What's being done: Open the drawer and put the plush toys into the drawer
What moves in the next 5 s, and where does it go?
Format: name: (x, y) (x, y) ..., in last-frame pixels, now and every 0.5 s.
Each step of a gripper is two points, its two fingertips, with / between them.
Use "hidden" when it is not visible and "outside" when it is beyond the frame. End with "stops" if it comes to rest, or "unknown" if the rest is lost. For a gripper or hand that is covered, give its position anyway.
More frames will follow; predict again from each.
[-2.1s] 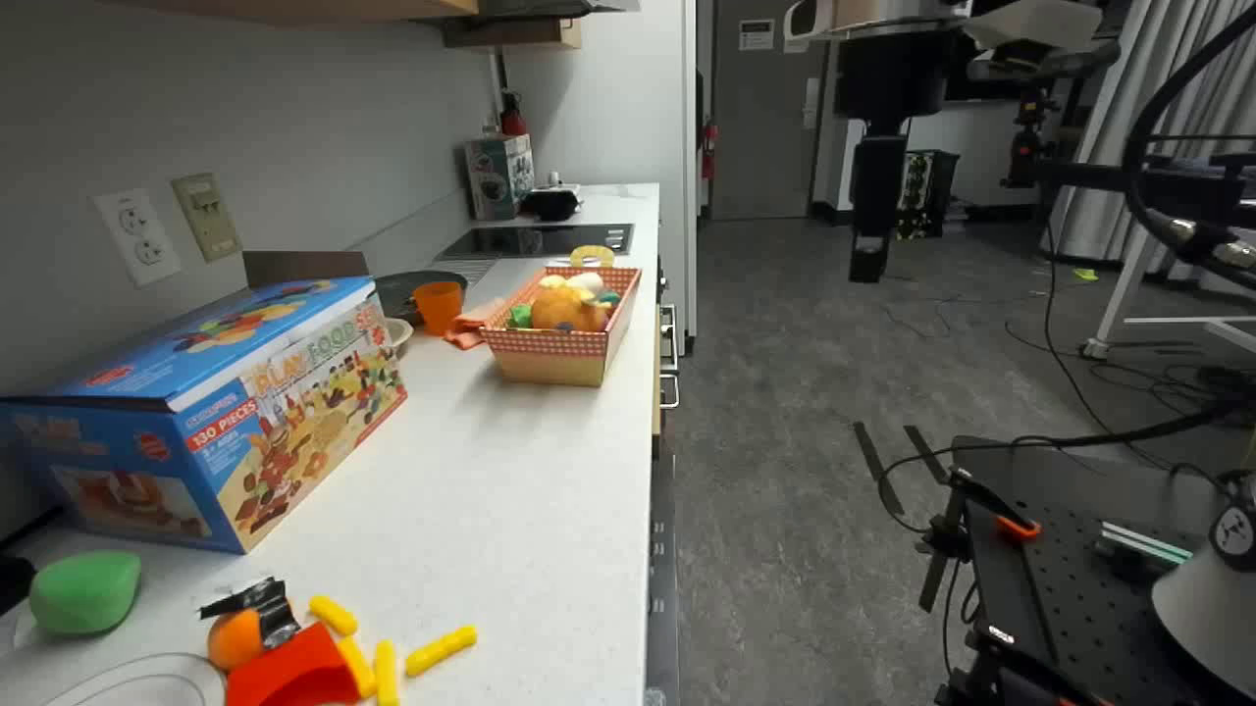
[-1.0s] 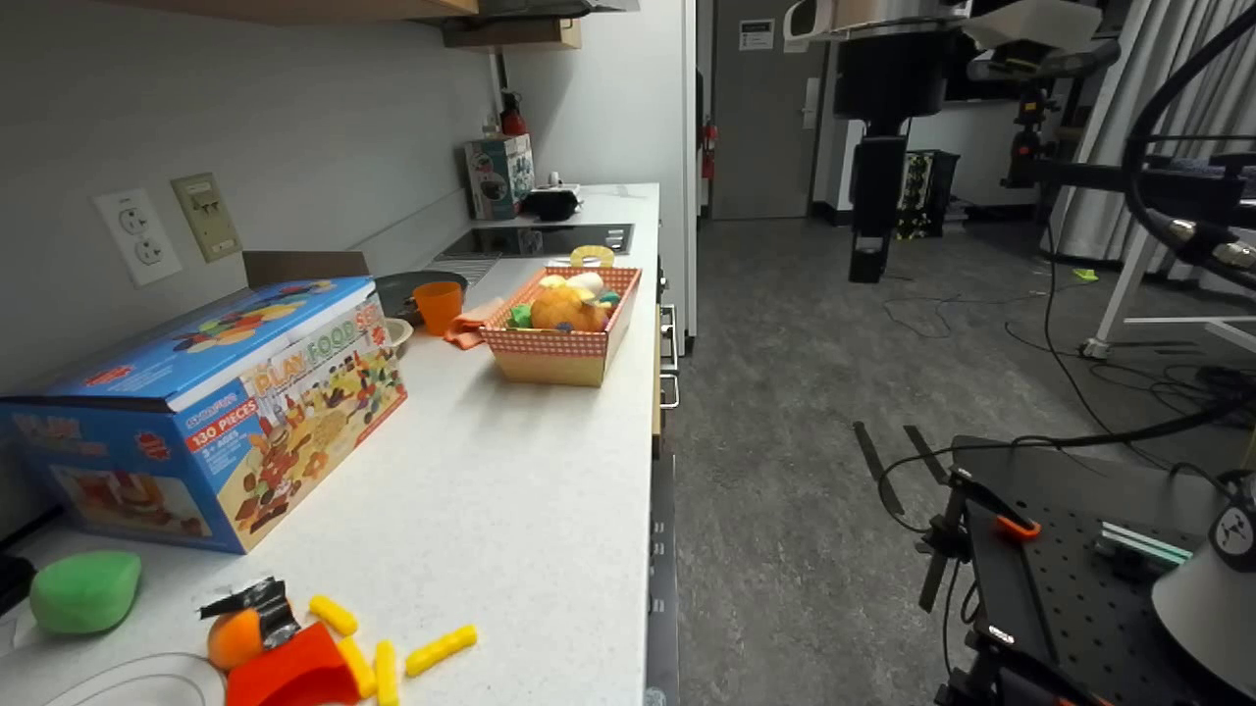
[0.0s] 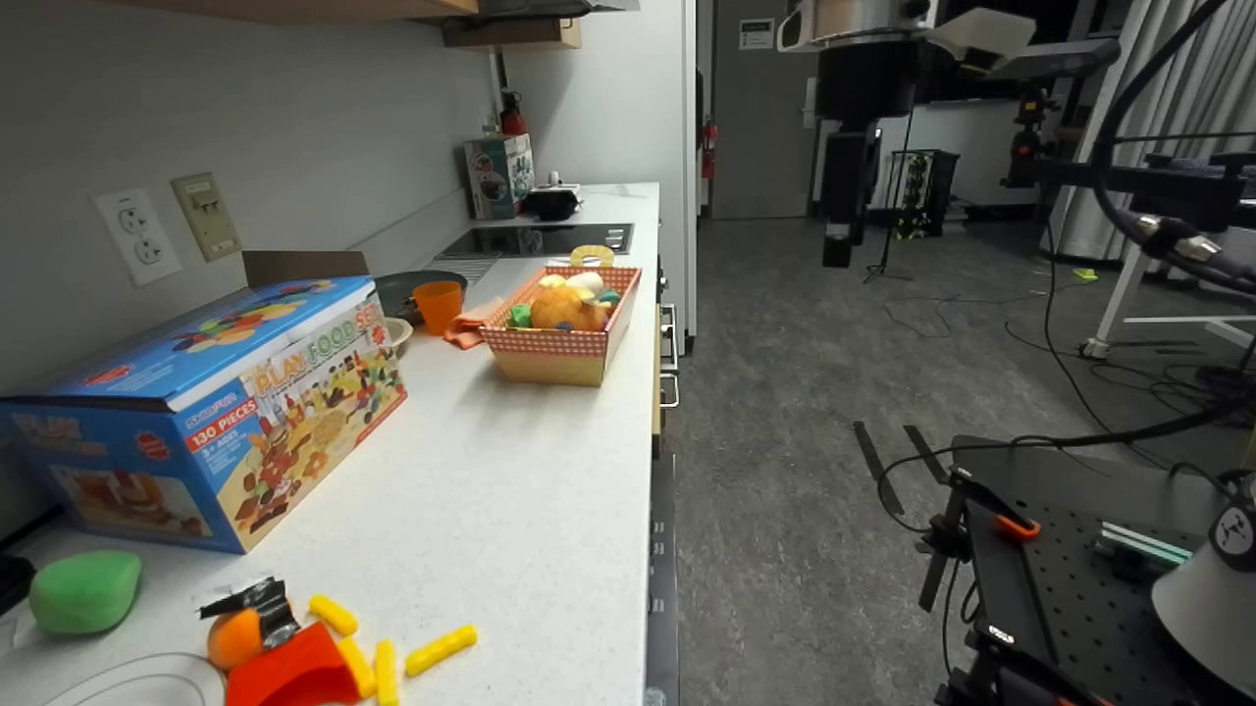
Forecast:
gripper: (849, 242)/(835, 264) (789, 262)/(754, 279) (770, 298)/(724, 314) (770, 301)/(724, 317) (793, 331)/(744, 340) (786, 365)/(738, 366) (769, 364)/(722, 363) (761, 372)/(715, 366) (739, 377)/(695, 370) (720, 377)/(678, 370) (715, 392)/(673, 385)

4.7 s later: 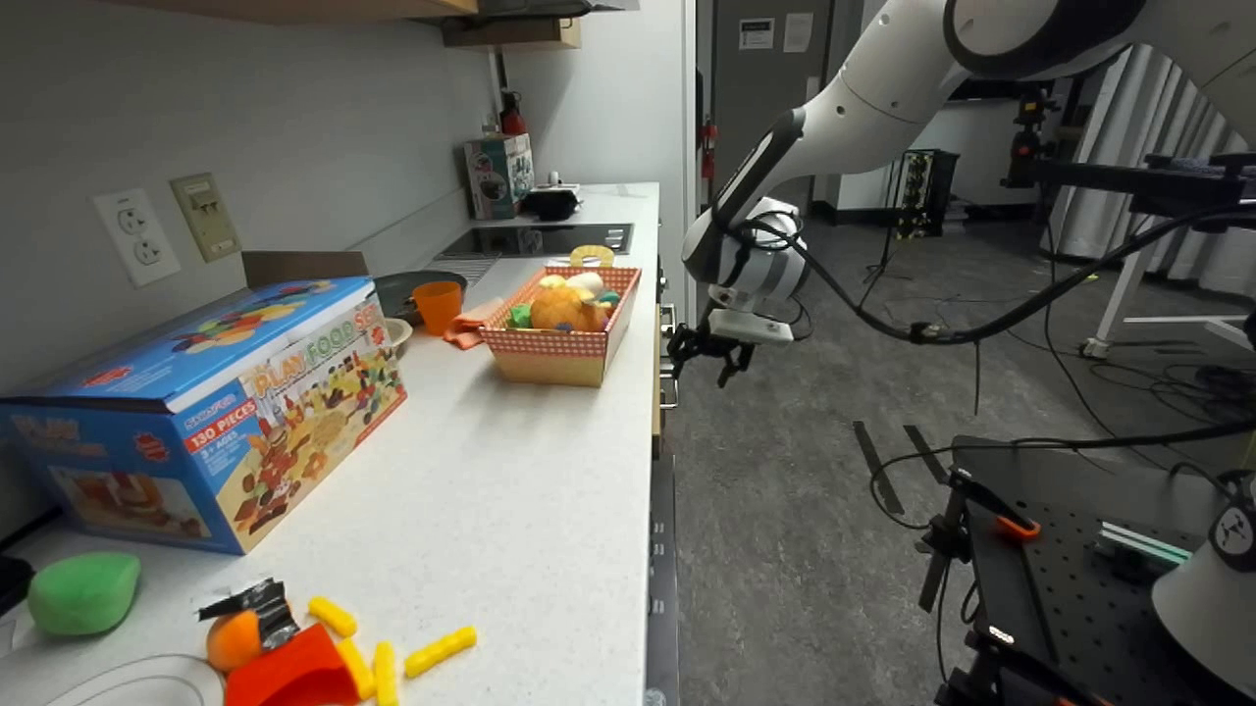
white drawer with wooden front: (661, 392) (661, 392) (668, 397) (700, 403) (718, 405) (724, 406) (724, 406) (724, 406) (733, 406) (746, 406) (760, 406)
gripper: (719, 383)/(677, 377) (713, 396)/(672, 390) (725, 402)/(683, 394) (779, 412)/(736, 397) (821, 382)/(778, 373) (817, 317)/(774, 309) (791, 323)/(749, 318) (791, 344)/(748, 342) (808, 351)/(763, 354) (846, 346)/(799, 358) (860, 332)/(813, 349)

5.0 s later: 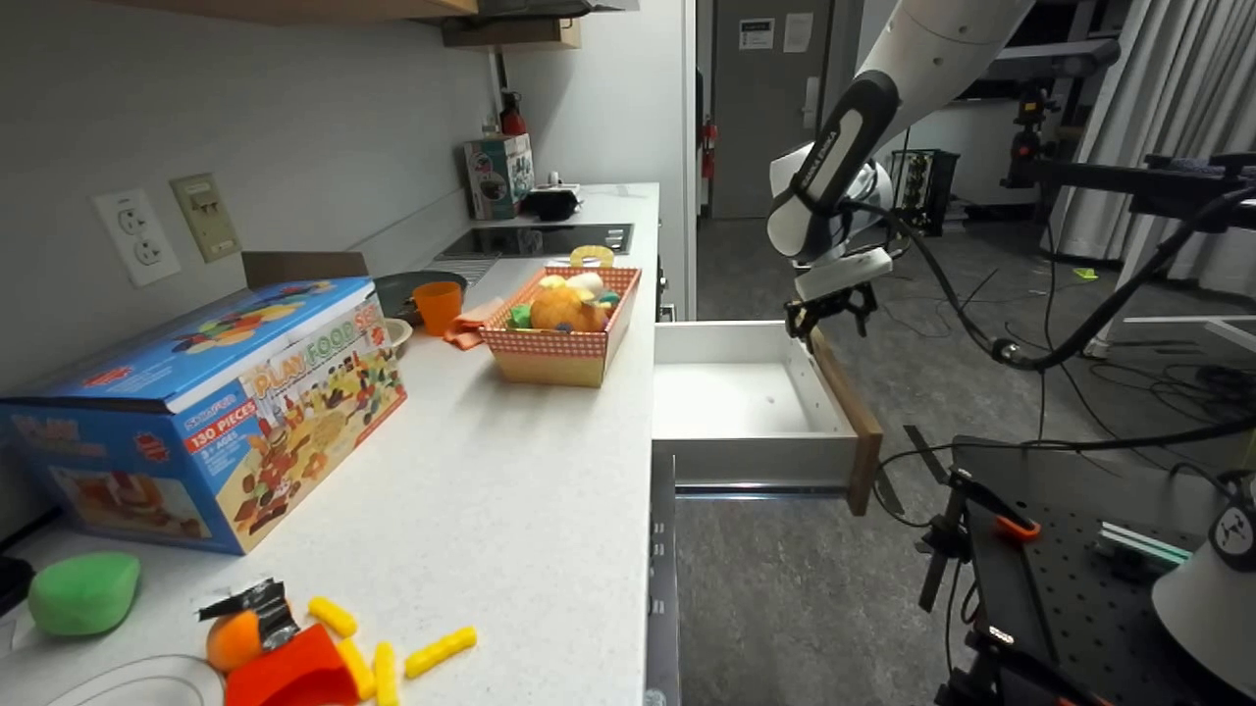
plush pineapple: (553, 310) (553, 310) (553, 310) (553, 310) (553, 310) (553, 310) (553, 310) (553, 310) (552, 306) (575, 262) (663, 247)
yellow plush banana: (579, 290) (579, 290) (579, 290) (579, 290) (579, 290) (579, 290) (579, 290) (579, 290) (581, 289) (593, 278) (600, 273)
gripper: (860, 332)/(813, 349) (802, 285)/(756, 298) (750, 228)/(706, 237) (751, 230)/(708, 239) (703, 211)/(671, 227) (632, 226)/(614, 245) (595, 265)/(590, 286) (584, 292)/(586, 313) (573, 302)/(574, 314) (596, 249)/(595, 252) (685, 239)/(684, 242)

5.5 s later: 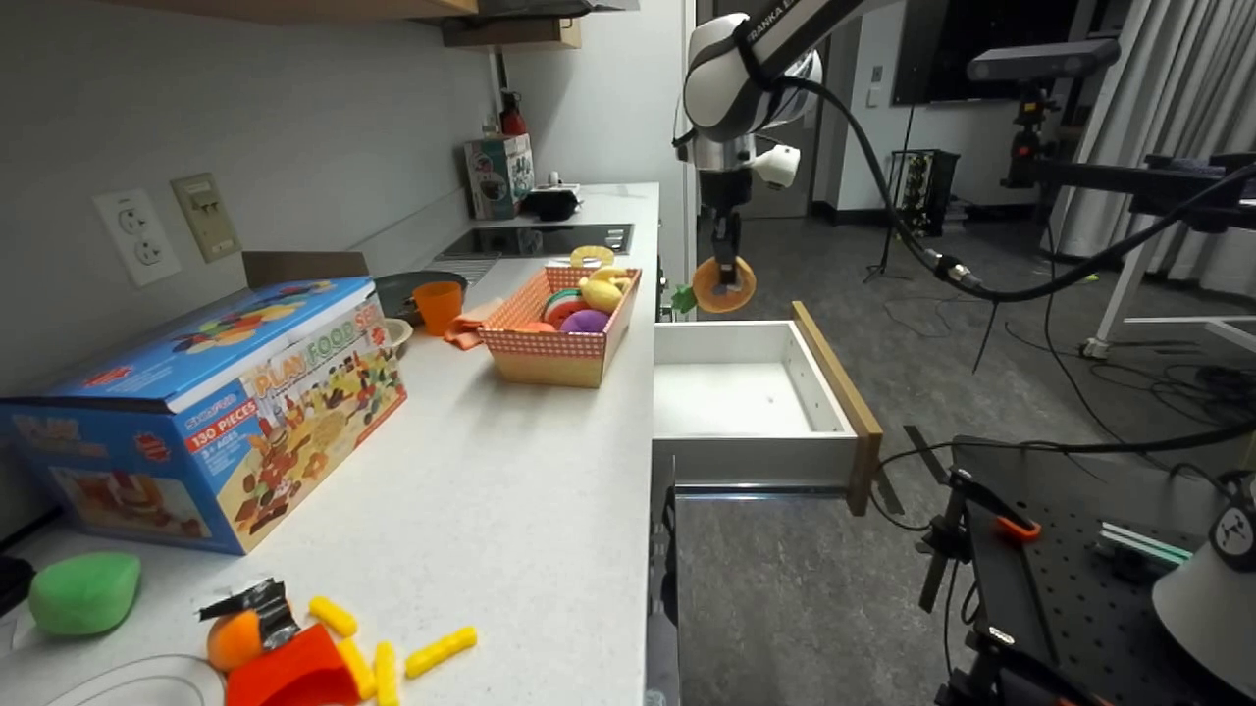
plush pineapple: (716, 286) (724, 302) (724, 386) stops
yellow plush banana: (603, 290) (603, 290) (603, 290) (603, 290) (603, 290) (603, 290) (600, 290) (604, 260) (619, 229) (680, 267) (702, 294)
gripper: (730, 275)/(729, 279) (740, 277)/(735, 290) (717, 230)/(706, 254) (668, 216)/(650, 234) (625, 239)/(602, 256) (616, 275)/(592, 293) (612, 288)/(593, 302) (600, 272)/(594, 276) (623, 220)/(621, 221) (686, 266)/(683, 268) (712, 292)/(705, 299)

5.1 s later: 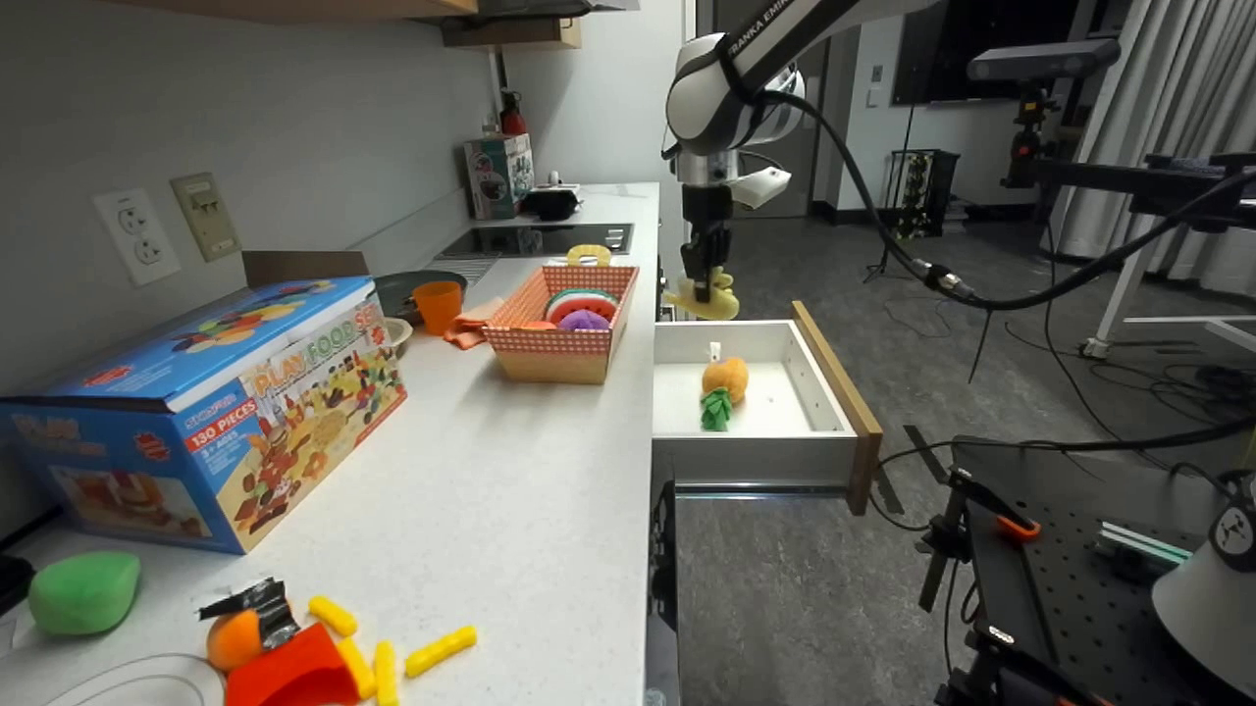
plush watermelon slice: (581, 306) (581, 306) (581, 306) (581, 306) (581, 306) (580, 306) (577, 286) (575, 250) (598, 231) (667, 261) (715, 301)
gripper: (714, 290)/(705, 298) (711, 252)/(690, 269) (659, 211)/(638, 230) (604, 226)/(587, 247) (594, 269)/(580, 291) (597, 292)/(584, 313) (597, 296)/(591, 304) (582, 262)/(581, 264) (606, 221)/(604, 223) (682, 257)/(680, 259) (731, 302)/(729, 304)

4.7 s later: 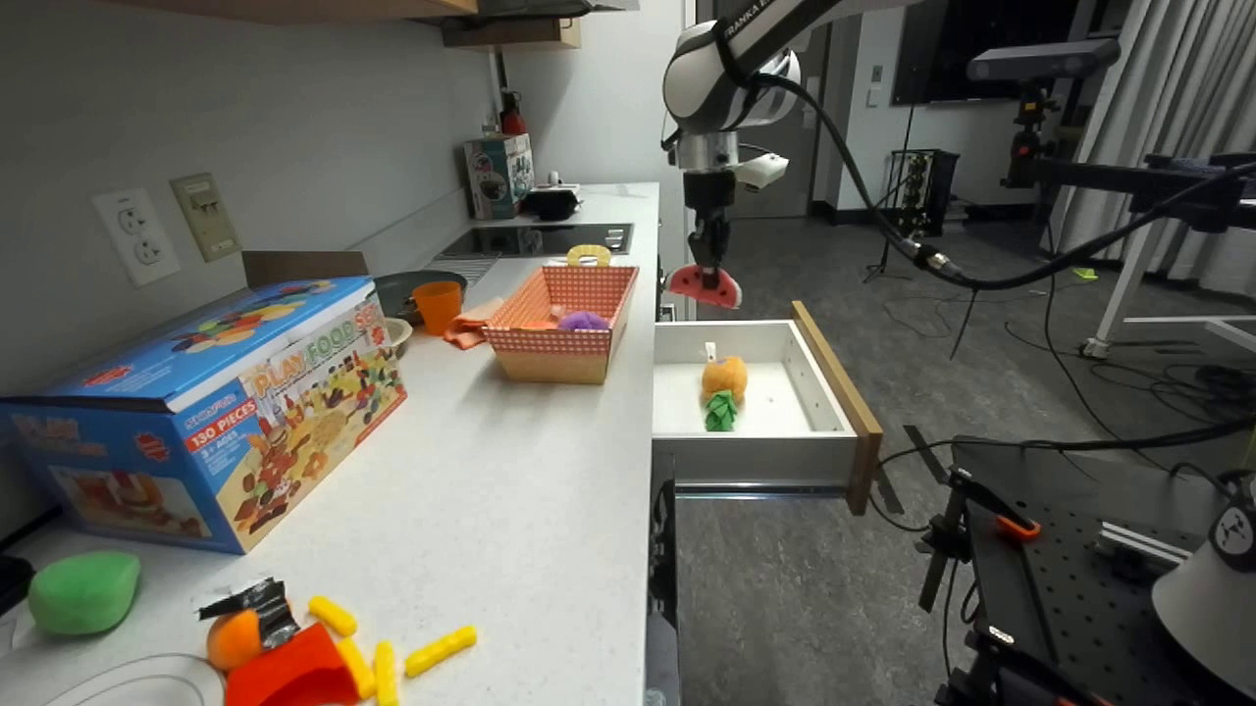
white drawer with wooden front: (760, 406) (760, 406) (760, 406) (760, 406) (760, 406) (760, 406) (760, 406) (760, 406) (753, 406) (728, 406) (703, 406)
plush watermelon slice: (703, 286) (724, 312) hidden hidden hidden hidden hidden hidden hidden hidden hidden
gripper: (714, 283)/(712, 284) (739, 306)/(733, 312) (759, 281)/(745, 298) (806, 281)/(791, 300) (843, 294)/(832, 317) (848, 297)/(837, 321) (862, 326)/(860, 352) (863, 348)/(869, 375) (849, 351)/(854, 379) (816, 349)/(821, 376) (766, 355)/(769, 381)

